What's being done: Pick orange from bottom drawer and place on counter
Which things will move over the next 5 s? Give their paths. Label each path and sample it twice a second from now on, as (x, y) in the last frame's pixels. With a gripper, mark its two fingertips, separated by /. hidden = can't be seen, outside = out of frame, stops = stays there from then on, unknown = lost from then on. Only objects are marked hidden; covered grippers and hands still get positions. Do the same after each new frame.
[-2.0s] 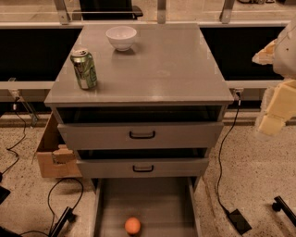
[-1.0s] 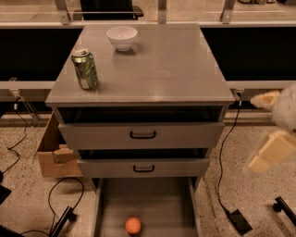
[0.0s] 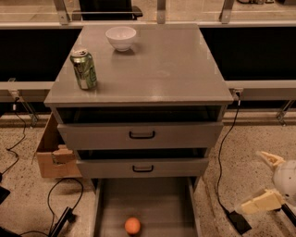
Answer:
white robot gripper with tan fingers: (257, 153)/(237, 210) (246, 165)/(225, 217) (232, 169)/(213, 219) (213, 179)/(194, 226) (192, 187)/(176, 232) (188, 186)/(172, 230) (174, 183)/(160, 226) (166, 188)/(155, 228) (155, 194)/(148, 232) (146, 198)/(141, 235) (141, 200)/(136, 235)

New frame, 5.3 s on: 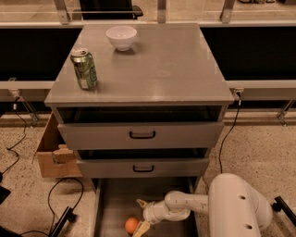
orange: (133, 225) (133, 225) (133, 225) (131, 223) (131, 222) (132, 223) (139, 221) (154, 222) (169, 212) (178, 200) (177, 197)
white robot gripper with tan fingers: (137, 200)/(133, 235) (134, 202)/(131, 235) (130, 207)/(129, 235) (129, 211)/(128, 233) (128, 213)/(127, 233) (129, 213)/(128, 234) (136, 211)/(134, 233) (150, 211)/(149, 235) (164, 200)/(162, 225) (172, 189)/(170, 213) (171, 185)/(169, 211)

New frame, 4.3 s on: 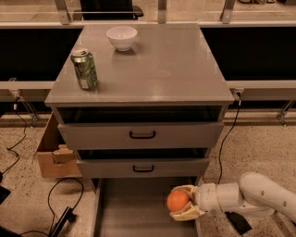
orange: (178, 201) (177, 198) (179, 186) (183, 159) (186, 115) (173, 66) (166, 50) (160, 50) (159, 53) (162, 58) (162, 71)
white robot gripper with tan fingers: (173, 190)/(171, 214) (171, 186)/(169, 212) (174, 173)/(171, 199) (178, 146)/(172, 174) (181, 101)/(172, 132) (173, 55)/(157, 83) (167, 41)/(150, 66) (160, 43)/(145, 65) (159, 46)/(145, 64) (161, 51)/(148, 67) (161, 64)/(148, 79)

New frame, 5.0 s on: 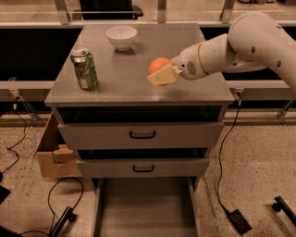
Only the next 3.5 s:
orange: (162, 71) (162, 78) (161, 81) (159, 83) (158, 86) (159, 86) (157, 86) (156, 86)
white robot gripper with tan fingers: (161, 64)/(148, 79) (161, 70)/(149, 86) (160, 73)/(148, 88) (158, 74)/(146, 90) (156, 75)/(143, 93) (160, 75)/(142, 96) (167, 66)/(148, 90) (185, 45)/(168, 77)

